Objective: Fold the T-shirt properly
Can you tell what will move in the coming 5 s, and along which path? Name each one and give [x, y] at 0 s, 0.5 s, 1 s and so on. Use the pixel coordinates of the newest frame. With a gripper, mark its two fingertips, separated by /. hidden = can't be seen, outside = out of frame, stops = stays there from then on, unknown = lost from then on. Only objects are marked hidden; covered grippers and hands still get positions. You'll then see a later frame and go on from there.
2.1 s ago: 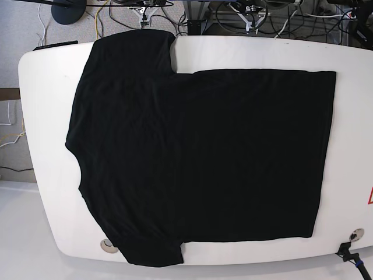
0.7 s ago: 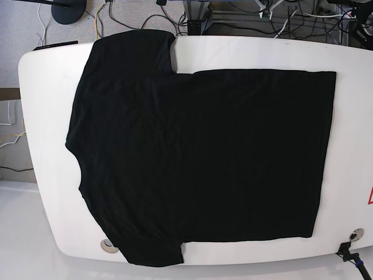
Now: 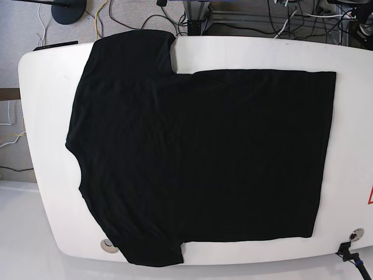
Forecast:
robot's left gripper: [275, 0]/[274, 0] [273, 12]/[272, 11] [285, 48]/[285, 48] [300, 71]/[288, 66] [303, 74]/[288, 68] [304, 75]/[289, 70] [324, 83]/[308, 78] [363, 71]/[351, 73] outside/[365, 73] [367, 81]/[357, 82] [351, 94]/[339, 95]
robot's right gripper: outside [74, 30]/[73, 30] [67, 61]/[65, 61] [74, 68]/[66, 66] [87, 61]/[80, 58] [92, 63]/[87, 60] [98, 61]/[92, 58] [108, 60]/[103, 58] [109, 60]/[105, 59] [111, 59]/[110, 59] [112, 59]/[112, 59]

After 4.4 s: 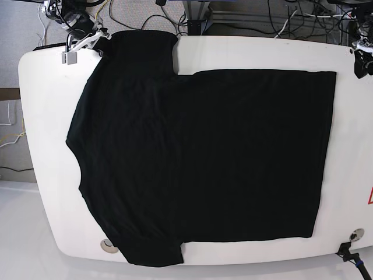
black T-shirt: [195, 149] [196, 150] [196, 150] [196, 150] [196, 150] [196, 150] [196, 150] [197, 149] [201, 140] [200, 127] [199, 127]
robot's left gripper: [372, 78]/[362, 80] [350, 96]/[338, 96] [351, 87]/[340, 88] [343, 84]/[335, 85] [343, 82]/[334, 83] [340, 81]/[337, 82] [337, 81]/[332, 81] [330, 85]/[330, 85] [340, 68]/[340, 68] [340, 49]/[340, 49] [346, 48]/[346, 48]
robot's right gripper: [110, 59]/[110, 59] [111, 59]/[111, 59] [113, 59]/[113, 59] [113, 59]/[113, 59] [113, 60]/[113, 60] [113, 61]/[113, 61] [113, 61]/[113, 61] [114, 61]/[113, 61] [106, 54]/[106, 54] [86, 46]/[85, 46] [87, 47]/[87, 47]

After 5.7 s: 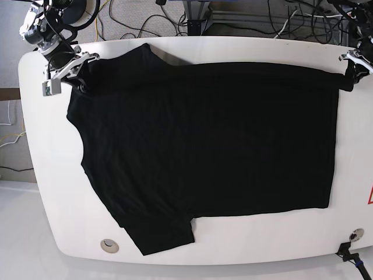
black T-shirt: [202, 142] [204, 149] stops
robot's left gripper: [351, 89]/[351, 89] [345, 107]/[345, 107] [347, 115]/[347, 115] [352, 120]/[341, 119] [351, 118]/[339, 117] [349, 109]/[339, 109] [346, 97]/[336, 98] [341, 99]/[331, 99] [332, 97]/[331, 97] stops
robot's right gripper: [89, 104]/[89, 104] [98, 131]/[98, 131] [106, 141]/[106, 141] [109, 146]/[101, 148] [109, 142]/[97, 146] [111, 138]/[99, 141] [100, 140]/[88, 142] [95, 124]/[82, 127] [96, 120]/[84, 123] [97, 117]/[84, 120] [88, 115]/[76, 118]

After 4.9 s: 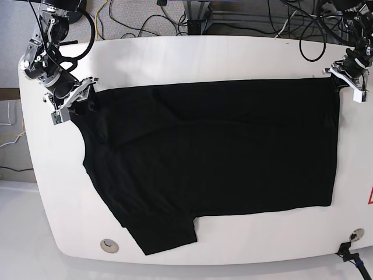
black T-shirt: [207, 150] [206, 150] [206, 150] [207, 150] [208, 148] [209, 148] [209, 148] [209, 148] [206, 141] [199, 124] [199, 117]
robot's left gripper: [331, 94]/[330, 94] [330, 95]/[329, 95] [329, 96]/[329, 96] [328, 93]/[327, 93] [328, 89]/[326, 89] [330, 89]/[328, 89] [330, 89]/[328, 89] [330, 89]/[328, 89] [330, 85]/[328, 85] [330, 69]/[328, 69] [330, 61]/[328, 61]
robot's right gripper: [94, 115]/[82, 117] [88, 111]/[76, 113] [84, 112]/[84, 112] [74, 108]/[73, 108] [73, 106]/[73, 106] [69, 115]/[51, 112] [76, 116]/[60, 111] [80, 114]/[72, 111] [77, 102]/[76, 102] [73, 66]/[72, 66] [75, 60]/[74, 60]

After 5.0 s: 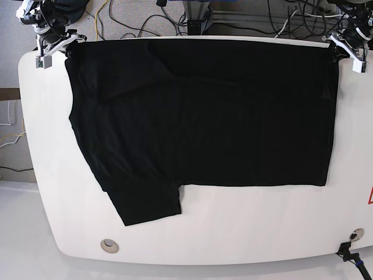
black T-shirt: [199, 117] [216, 113] [216, 112] [217, 112] [216, 112] [215, 111] [212, 115] stops
robot's left gripper: [330, 61]/[328, 61] [349, 70]/[333, 67] [340, 68]/[323, 63] [341, 68]/[324, 63] [342, 68]/[325, 64] [342, 68]/[325, 64] [342, 68]/[325, 64] [343, 69]/[325, 64] [351, 96]/[327, 88] [350, 154]/[327, 148] [334, 161]/[313, 160]
robot's right gripper: [75, 60]/[74, 60] [76, 84]/[56, 83] [92, 80]/[71, 81] [90, 64]/[68, 65] [96, 58]/[75, 59] [87, 57]/[85, 57] [77, 76]/[76, 76] [80, 77]/[72, 76] [80, 101]/[61, 101] [96, 160]/[77, 159] [112, 189]/[94, 185]

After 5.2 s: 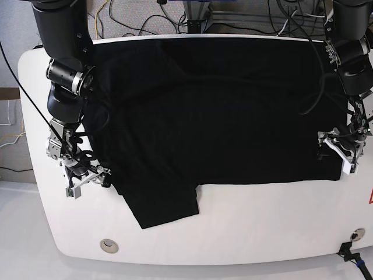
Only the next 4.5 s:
black T-shirt: [210, 117] [210, 116] [210, 116] [210, 116] [210, 116] [210, 116] [210, 107] [208, 93] [207, 89] [207, 89]
robot's left gripper: [336, 162]/[316, 161] [344, 166]/[323, 166] [352, 158]/[331, 162] [336, 165]/[316, 168] [326, 165]/[325, 165] [335, 173]/[334, 173] [340, 154]/[339, 154] [335, 119]/[334, 119] [353, 129]/[326, 120] [356, 140]/[328, 132]
robot's right gripper: [108, 189]/[90, 184] [128, 185]/[112, 181] [123, 179]/[122, 179] [123, 178]/[122, 178] [123, 178]/[122, 178] [117, 188]/[115, 188] [108, 163]/[107, 163] [106, 126]/[104, 127] [111, 145]/[90, 151] [128, 166]/[110, 167]

